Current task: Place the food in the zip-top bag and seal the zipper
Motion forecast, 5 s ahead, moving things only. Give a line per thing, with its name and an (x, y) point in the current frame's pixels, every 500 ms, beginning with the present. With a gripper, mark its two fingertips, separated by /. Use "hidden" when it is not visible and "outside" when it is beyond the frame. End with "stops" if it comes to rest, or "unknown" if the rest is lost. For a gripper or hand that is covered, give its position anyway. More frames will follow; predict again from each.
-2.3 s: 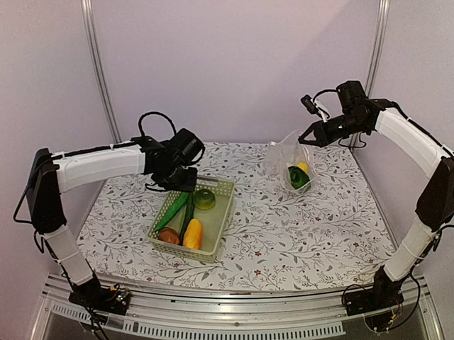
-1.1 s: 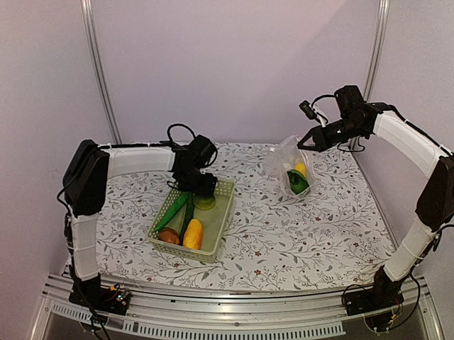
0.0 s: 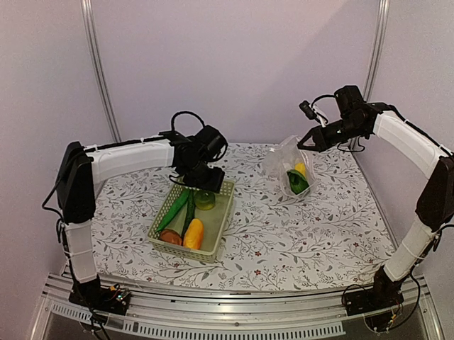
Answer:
round green-yellow citrus fruit: (204, 199) (205, 199) (205, 199) (206, 198) (206, 194) (247, 167) (289, 144) (290, 150) (285, 164) (274, 177) (274, 175)
green bell pepper: (298, 181) (298, 183) (298, 184) (298, 184) (299, 182) (299, 179) (295, 179) (290, 181) (287, 179) (287, 178) (294, 175)
yellow lemon: (300, 171) (299, 170) (299, 170) (299, 170) (300, 170) (300, 171) hidden (300, 183) (302, 181) (299, 190) (301, 197)
robot's left gripper: (202, 186)/(220, 189) (196, 195)/(216, 202) (195, 194)/(216, 200) (198, 195)/(216, 199) (200, 194)/(214, 197) (232, 161)/(248, 164) (279, 145)/(295, 150) (285, 147)/(301, 152) (276, 148)/(299, 152) (269, 132)/(301, 140) (235, 129)/(268, 136)
robot's right gripper: (299, 147)/(299, 147) (299, 148)/(299, 147) (299, 150)/(299, 150) (299, 149)/(299, 149) (300, 146)/(300, 146) (300, 140)/(300, 140) (299, 132)/(299, 132) (298, 132)/(298, 132) (296, 132)/(296, 132) (297, 127)/(297, 127) (306, 126)/(306, 126)

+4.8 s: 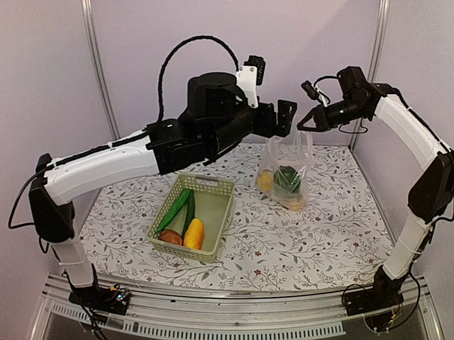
clear zip-top bag: (286, 170) (301, 155) (303, 159) (304, 162) (304, 163) (304, 163) (304, 164) (303, 166) (301, 168) (295, 170) (291, 175)
round green-yellow citrus fruit: (266, 181) (283, 169) (292, 167) (296, 166) (295, 166) (295, 167) (295, 167) (294, 167) (290, 170) (281, 176) (272, 184)
dark green cucumber: (189, 213) (189, 213) (189, 213) (189, 213) (189, 213) (190, 214) (189, 214) (190, 194) (227, 155) (278, 133) (296, 157)
green bell pepper: (287, 179) (302, 169) (305, 177) (306, 181) (306, 182) (305, 183) (305, 183) (303, 185) (300, 187) (295, 190) (293, 195)
yellow lemon: (295, 202) (309, 191) (319, 184) (323, 181) (323, 181) (323, 181) (323, 181) (323, 181) (319, 184) (310, 189) (299, 189)
robot's left gripper: (260, 102)/(295, 107) (197, 162)/(222, 166) (180, 179)/(198, 181) (185, 189)/(199, 190) (188, 194)/(198, 196) (188, 197)/(196, 199) (191, 198)/(195, 198) (190, 168)/(194, 169) (228, 120)/(231, 121) (288, 107)/(291, 110) (306, 132)/(309, 136)
robot's right gripper: (299, 128)/(299, 128) (315, 121)/(315, 121) (312, 130)/(312, 130) (307, 138)/(307, 138) (307, 138)/(307, 138) (307, 138)/(307, 138) (306, 139)/(306, 139) (306, 142)/(306, 142) (301, 144)/(301, 144) (297, 142)/(297, 142) (296, 143)/(296, 143)

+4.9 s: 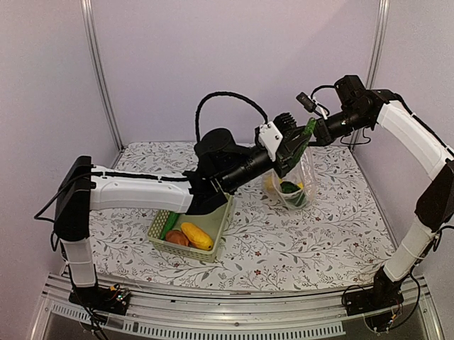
clear zip-top bag: (292, 174) (290, 177) (288, 175) (293, 164) (315, 145) (314, 159) (312, 167) (311, 169) (311, 170) stops
round green-yellow citrus fruit: (272, 183) (269, 187) (268, 187) (270, 182) (304, 155) (305, 162) (301, 168) (300, 170) stops
dark green cucumber: (298, 151) (290, 180) (287, 185) (289, 176) (311, 154) (312, 166) (309, 174) (308, 176) stops
long bright green gourd: (175, 212) (175, 212) (175, 212) (175, 212) (175, 212) (175, 212) (175, 212) (175, 212) (175, 212) (176, 212) (185, 197)
green bell pepper: (293, 194) (294, 196) (293, 193) (297, 181) (315, 164) (314, 177) (312, 186) (311, 187) stops
yellow lemon: (299, 188) (299, 191) (300, 198) (301, 202) (330, 169) (333, 175) (330, 182) stops
robot's left gripper: (307, 131)/(310, 135) (294, 123)/(314, 147) (279, 98)/(307, 122) (247, 152)/(270, 169) (218, 175)/(241, 183) (188, 184)/(207, 188) (180, 185)/(194, 188) (182, 186)/(196, 190) (179, 192)/(193, 198) (184, 194)/(191, 197) (190, 178)/(196, 180)
robot's right gripper: (296, 143)/(296, 143) (297, 143)/(297, 143) (296, 139)/(296, 139) (305, 134)/(305, 134) (324, 114)/(324, 114) (314, 142)/(314, 142) (314, 142)/(314, 141) (314, 143)/(315, 143) (314, 144)/(314, 144) stops

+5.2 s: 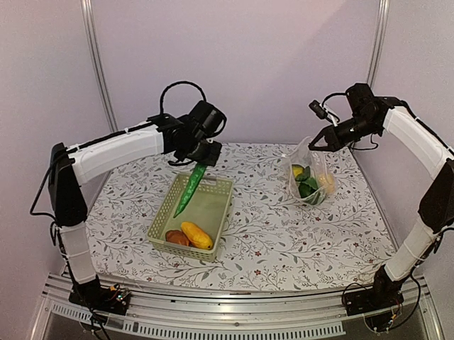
clear zip-top bag: (309, 173) (300, 175) (294, 178) (294, 180) stops
round green-yellow citrus fruit: (297, 172) (284, 182) (274, 190) (272, 191) stops
dark green cucumber: (306, 178) (298, 187) (294, 194) (294, 195) stops
long bright green gourd: (192, 186) (239, 152) (289, 129) (312, 133) (303, 164) (296, 184) stops
green bell pepper: (309, 191) (304, 196) (301, 201) (301, 202) stops
yellow lemon: (327, 184) (314, 190) (304, 193) (304, 193) stops
robot's left gripper: (205, 155)/(212, 157) (239, 107)/(245, 110) (300, 100)/(305, 107) (323, 111)/(328, 119) (311, 147)/(320, 166) (301, 110)/(322, 139) (255, 136)/(278, 158) (212, 189)/(233, 191) (193, 220)/(211, 211) (184, 229)/(200, 219) (185, 226)/(198, 219)
robot's right gripper: (310, 148)/(310, 148) (306, 144)/(306, 144) (301, 147)/(301, 147) (301, 148)/(301, 148) (301, 148)/(301, 148) (301, 149)/(301, 149) (300, 149)/(300, 149) stops

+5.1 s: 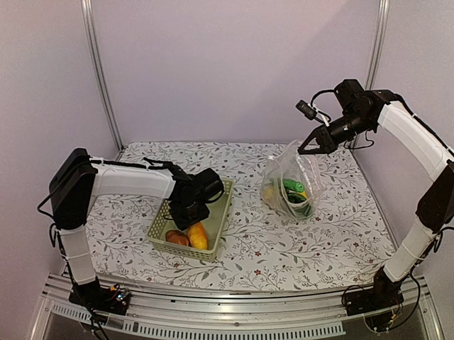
clear zip-top bag: (292, 182) (292, 183) (291, 183) (289, 183) (298, 175) (298, 179) (301, 177) (300, 176) (297, 177) stops
dark green cucumber: (294, 198) (294, 198) (294, 198) (291, 195) (299, 189) (295, 193) (297, 195) (299, 196) (298, 198) (298, 200) (299, 196)
long bright green gourd: (293, 185) (292, 186) (292, 186) (289, 183) (300, 175) stops
orange-yellow mango: (197, 234) (208, 211) (221, 169) (250, 127) (300, 142) (315, 156) (308, 167) hidden hidden hidden hidden
yellow lemon: (301, 195) (301, 196) (301, 196) (299, 195) (308, 189) hidden (312, 190) hidden hidden hidden hidden
robot's left gripper: (186, 225)/(197, 218) (200, 195)/(206, 192) (219, 148)/(226, 147) (246, 103)/(253, 104) (307, 110)/(311, 116) (325, 135)/(328, 141) (315, 146)/(319, 152) (307, 137)/(321, 157) (305, 147)/(315, 170) (308, 191)/(312, 210) (309, 188)/(309, 188)
robot's right gripper: (299, 152)/(299, 152) (300, 153)/(300, 153) (299, 154)/(299, 154) (297, 154)/(297, 154) (304, 145)/(305, 144) (310, 139)/(310, 139) (310, 139)/(310, 139) (309, 140)/(309, 140) (306, 144)/(306, 144) stops

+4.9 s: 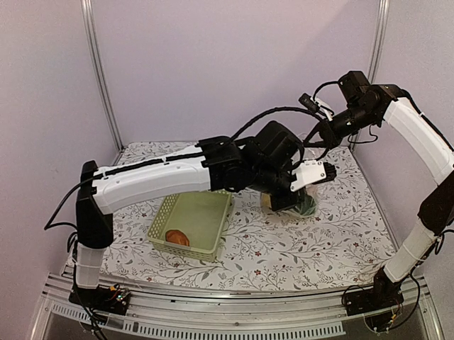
clear zip-top bag: (293, 178) (301, 164) (307, 152) (303, 159) (300, 169) stops
round green-yellow citrus fruit: (270, 198) hidden hidden (286, 174) (282, 185) stops
dark green cucumber: (298, 200) (303, 183) (306, 167) (302, 173) (299, 183) stops
long bright green gourd: (299, 181) (303, 167) (307, 154) (304, 162) (301, 173) stops
orange-yellow mango: hidden hidden hidden (286, 162) (282, 174) stops
brown potato: (177, 239) (177, 239) (177, 239) (177, 239) (177, 239) (177, 239) (177, 239) (181, 238) (186, 237) stops
green bell pepper: (304, 205) (308, 189) (310, 174) (308, 182) (306, 193) (306, 194) stops
yellow lemon: hidden hidden (313, 164) (317, 177) (319, 191) stops
robot's left gripper: (305, 195)/(305, 196) (313, 179)/(313, 179) (280, 146)/(294, 171) (219, 167)/(236, 178) (191, 213)/(207, 221) (177, 225)/(196, 233) (170, 231)/(191, 240) (170, 234)/(189, 242) (184, 218)/(200, 224) (182, 217)/(204, 225) (177, 227)/(201, 236)
robot's right gripper: (304, 145)/(304, 145) (308, 140)/(308, 140) (318, 119)/(318, 119) (310, 134)/(310, 134) (307, 137)/(307, 137) (306, 139)/(307, 139) stops

